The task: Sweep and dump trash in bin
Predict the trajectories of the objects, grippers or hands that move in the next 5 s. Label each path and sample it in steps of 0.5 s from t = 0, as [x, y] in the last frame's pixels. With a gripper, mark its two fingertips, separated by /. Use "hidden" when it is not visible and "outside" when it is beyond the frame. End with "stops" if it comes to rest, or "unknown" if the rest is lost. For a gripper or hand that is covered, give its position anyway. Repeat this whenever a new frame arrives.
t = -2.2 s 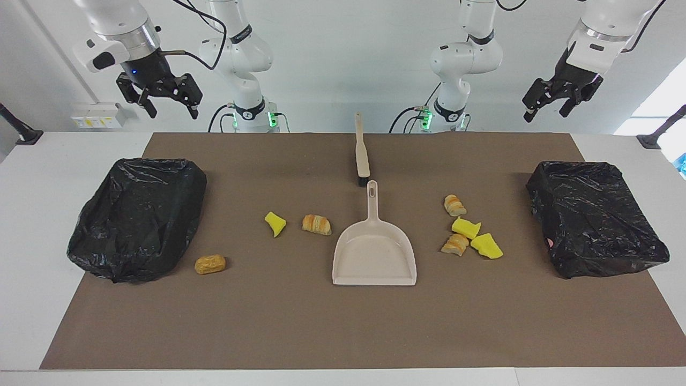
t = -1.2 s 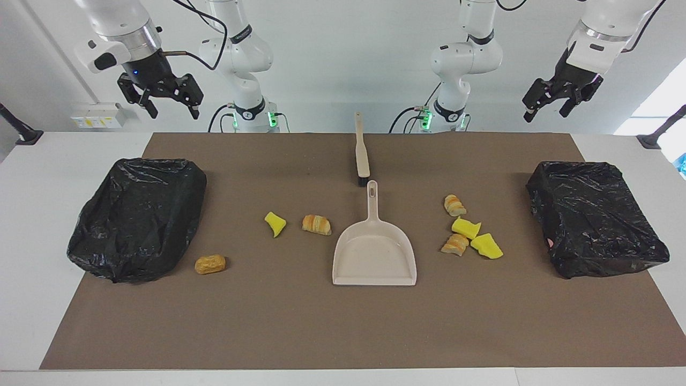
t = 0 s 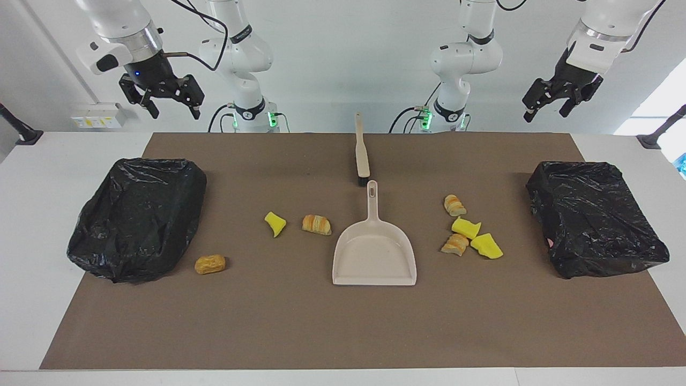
robot's left gripper: [530, 120]/[563, 115] [530, 120]/[563, 115] [530, 120]/[563, 115] [530, 120]/[563, 115] [530, 120]/[563, 115] [530, 120]/[563, 115] [530, 120]/[563, 115] [530, 120]/[563, 115] [529, 119]/[563, 114] [532, 120]/[565, 115] [513, 124]/[547, 120]
robot's right gripper: [158, 116]/[196, 117] [158, 115]/[196, 116] [162, 115]/[200, 116] [185, 129]/[223, 128] [236, 165]/[272, 164] [288, 193]/[321, 194] [334, 200]/[366, 202] [359, 212]/[389, 213] [358, 212]/[387, 213] [359, 208]/[385, 209] [368, 208]/[377, 208]

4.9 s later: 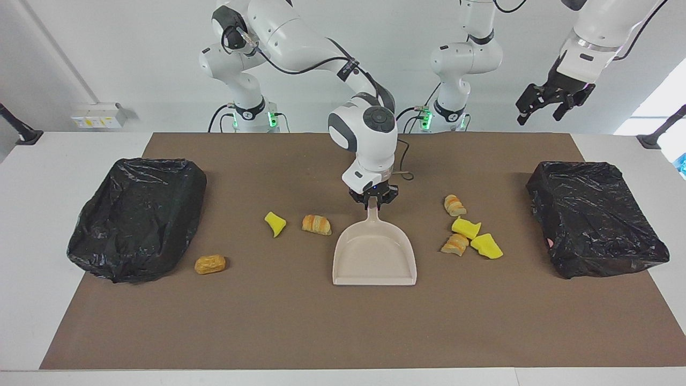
beige dustpan: [374, 248] [363, 239] [328, 233] [311, 229] [308, 220] [303, 207] [302, 203] [309, 205] [324, 209] [337, 211] [340, 211]
beige hand brush: hidden hidden [361, 152] [361, 152] [361, 153] [361, 154] [380, 157] [435, 167] [495, 189] [502, 216] [463, 218]
yellow sponge scrap: [466, 227] [466, 227] [466, 227] [466, 227] [466, 227] [466, 227] [466, 227] [466, 227] [466, 227] [466, 227] [438, 217]
larger yellow sponge scrap: [487, 246] [487, 246] [487, 246] [487, 246] [487, 246] [487, 246] [487, 246] [487, 246] [487, 246] [487, 246] [453, 241]
striped croissant piece: [454, 244] [454, 244] [454, 244] [454, 244] [454, 244] [454, 244] [454, 244] [454, 244] [454, 244] [454, 244] [435, 250]
robot's left gripper: [524, 122]/[557, 118] [472, 135]/[505, 135] [417, 127]/[447, 131] [367, 130]/[393, 131] [351, 139]/[376, 141] [353, 137]/[370, 138] [370, 135]/[376, 136] [427, 142]/[434, 141] [502, 168]/[509, 167] [495, 196]/[502, 196] [448, 197]/[455, 196]
robot's right gripper: [366, 209]/[379, 209] [358, 198]/[368, 198] [306, 191]/[316, 188] [272, 197]/[281, 190] [262, 198]/[268, 189] [259, 193]/[262, 184] [258, 192]/[261, 183] [264, 195]/[267, 186] [291, 200]/[293, 191] [303, 202]/[305, 193] [304, 202]/[305, 194]

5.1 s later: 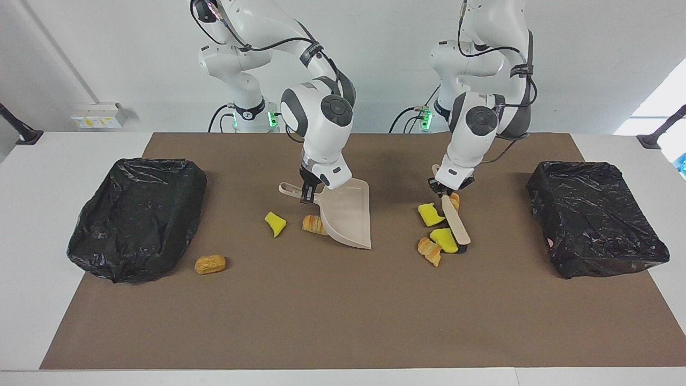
beige hand brush: [453, 218] [415, 204] [430, 190] [457, 181] [437, 189] [407, 193] [434, 207] [453, 221] [439, 223] [404, 209] [375, 191]
small croissant piece: [452, 203] [450, 203] [450, 203] [449, 204] [434, 207] [402, 215] [403, 212] [403, 212] [403, 212] [391, 207] [358, 196]
yellow sponge scrap: [431, 214] [391, 208] [376, 200] [376, 199] [376, 199] [376, 199] [376, 199] [375, 199] [371, 197] [371, 197] [339, 198]
larger yellow sponge scrap: [445, 240] [404, 227] [392, 221] [392, 221] [392, 221] [390, 226] [390, 226] [390, 226] [390, 226] [378, 221] [350, 216]
striped croissant piece: [430, 251] [411, 250] [411, 250] [411, 250] [411, 250] [411, 250] [411, 250] [411, 250] [411, 250] [397, 253] [392, 252]
robot's left gripper: [440, 196]/[447, 195] [404, 184]/[411, 183] [416, 169]/[423, 167] [441, 164]/[446, 161] [421, 172]/[427, 170] [390, 175]/[396, 173] [421, 184]/[428, 183] [445, 198]/[452, 199] [435, 200]/[442, 202] [400, 188]/[407, 190] [366, 169]/[373, 170]

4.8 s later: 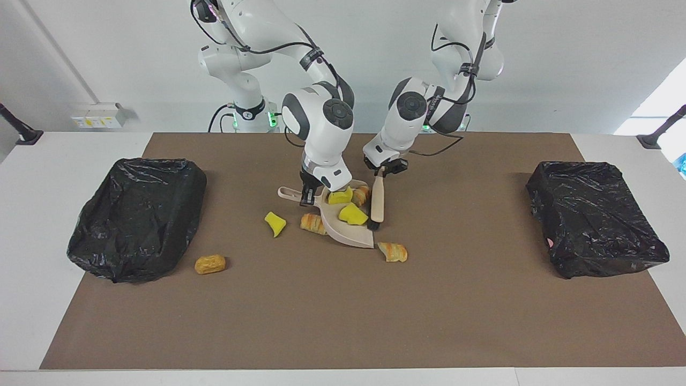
beige dustpan: [341, 212] [342, 212] [342, 212] [338, 213] [338, 215] [346, 218] [343, 216] [312, 206] [249, 203] [183, 195] [117, 186]
beige hand brush: [377, 195] [372, 183] [423, 217] [413, 224] [396, 220] [385, 201] [404, 185] [410, 157] [380, 155] [367, 163] [362, 162]
small croissant piece: [361, 195] [353, 196] [353, 196] [351, 198] [353, 199] [361, 202] [359, 200] [329, 188] [270, 183] [207, 176] [147, 170]
yellow sponge scrap: [341, 196] [337, 200] [337, 200] [334, 201] [335, 202] [343, 204] [340, 203] [308, 194] [245, 190] [180, 183] [115, 173]
larger yellow sponge scrap: [353, 214] [345, 218] [345, 218] [341, 219] [340, 219] [344, 218] [340, 218] [310, 211] [248, 207] [182, 201] [115, 190]
striped croissant piece: [392, 252] [392, 252] [392, 252] [386, 250] [373, 243] [359, 229] [359, 226] [332, 216] [272, 212] [208, 204] [142, 197]
robot's left gripper: [377, 175]/[384, 176] [370, 162]/[377, 163] [421, 192]/[429, 194] [419, 209]/[426, 210] [395, 197]/[402, 200] [386, 175]/[393, 178] [413, 164]/[421, 166] [407, 127]/[415, 127] [367, 134]/[374, 134] [355, 146]/[362, 145] [353, 146]/[361, 145]
robot's right gripper: [303, 206]/[304, 197] [304, 205]/[305, 197] [304, 205]/[305, 196] [299, 203]/[301, 195] [300, 203]/[302, 195] [310, 208]/[313, 200] [305, 211]/[307, 203] [270, 202]/[271, 192] [199, 206]/[201, 196] [130, 199]/[133, 188] [49, 177]/[54, 168]

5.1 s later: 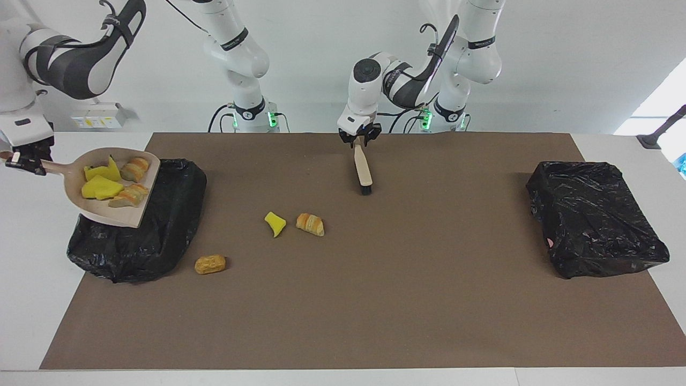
beige dustpan: [104, 184] [105, 182] [101, 181] [98, 182] [92, 180] [88, 173] [95, 172] [117, 177] [164, 182] [204, 196] [246, 212]
small croissant piece: [135, 168] [136, 168] [149, 176] [170, 181] [170, 181] [170, 181] [170, 181] [170, 181] hidden hidden [170, 181]
yellow sponge scrap: [103, 172] [105, 167] [110, 169] [115, 173] [134, 168] [138, 181] [138, 181] hidden [138, 181] stops
larger yellow sponge scrap: [102, 188] [106, 186] [113, 189] [107, 192] [106, 189] [100, 182] [131, 209] stops
striped croissant piece: [130, 195] [133, 195] [164, 212] [164, 212] [164, 212] [164, 212] [164, 212] [164, 212] hidden [164, 212] [164, 212]
robot's left gripper: [351, 146]/[363, 145] [352, 156]/[376, 151] [389, 178]/[412, 169] [435, 167]/[460, 159] [483, 161]/[510, 156] [498, 144]/[528, 139] [513, 122]/[546, 116] [516, 116]/[550, 111] [523, 120]/[557, 116] stops
robot's right gripper: [40, 173]/[46, 163] [45, 162]/[51, 153] [44, 155]/[51, 147] [42, 152]/[50, 143] [43, 143]/[51, 135] [37, 135]/[44, 126] [46, 135]/[53, 126] [68, 143]/[74, 134] [111, 156]/[118, 147] [163, 165]/[174, 159] [226, 167]/[238, 165]

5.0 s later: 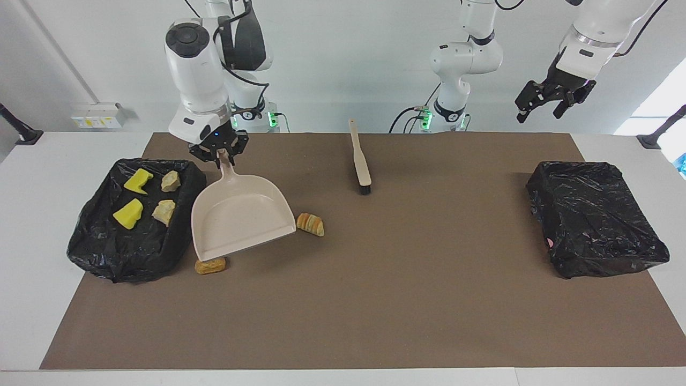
beige dustpan: [240, 211] [304, 223] [353, 240] [365, 262] [360, 268] stops
robot's right gripper: [220, 167]/[232, 164] [292, 179]/[303, 178] [340, 197]/[351, 196] [356, 218]/[366, 218] [352, 224]/[362, 224] [348, 225]/[367, 225] [345, 213]/[375, 212] [336, 177]/[367, 175] [340, 146]/[369, 145] [341, 139]/[367, 137] [343, 137]/[367, 136]

